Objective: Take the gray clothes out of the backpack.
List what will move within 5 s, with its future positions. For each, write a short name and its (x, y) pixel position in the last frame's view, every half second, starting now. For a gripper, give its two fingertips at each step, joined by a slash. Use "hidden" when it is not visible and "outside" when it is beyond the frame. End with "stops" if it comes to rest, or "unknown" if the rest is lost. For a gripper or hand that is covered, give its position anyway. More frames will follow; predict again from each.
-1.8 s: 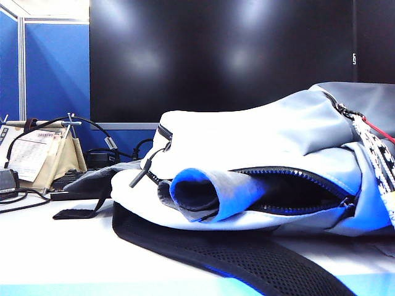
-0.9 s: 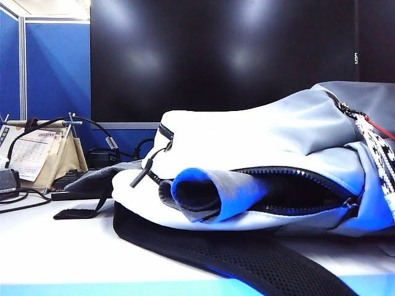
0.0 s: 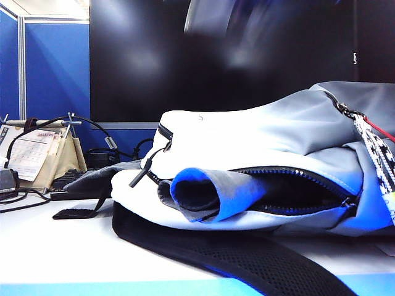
gray clothes: (204, 180) (204, 180) (204, 173) (206, 158) (210, 147) (210, 148) (210, 150) (188, 150) (97, 98) (25, 70) (30, 148)
light gray backpack: (272, 171) (272, 171) (272, 162) (274, 149) (278, 143) (278, 143) (278, 143) (278, 143) (278, 143) (277, 148) (273, 175)
robot's left gripper: outside outside outside outside (78, 51)/(79, 51) (189, 107)/(226, 99) (237, 141)/(271, 136) (260, 153)/(262, 153) (156, 82)/(158, 82) outside outside/(14, 43)
robot's right gripper: outside (132, 105)/(182, 120) (176, 130)/(178, 130) (254, 15)/(255, 16) outside outside outside outside outside (251, 8)/(252, 10) outside/(259, 17)

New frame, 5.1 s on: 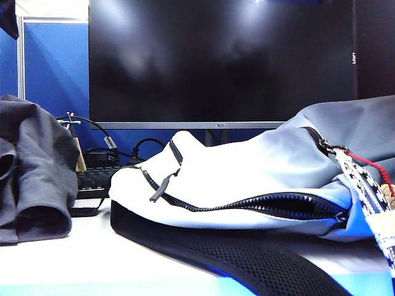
robot's left gripper: outside/(21, 43) outside outside outside outside outside outside outside outside stops
robot's right gripper: outside/(259, 5) outside outside outside outside outside stops

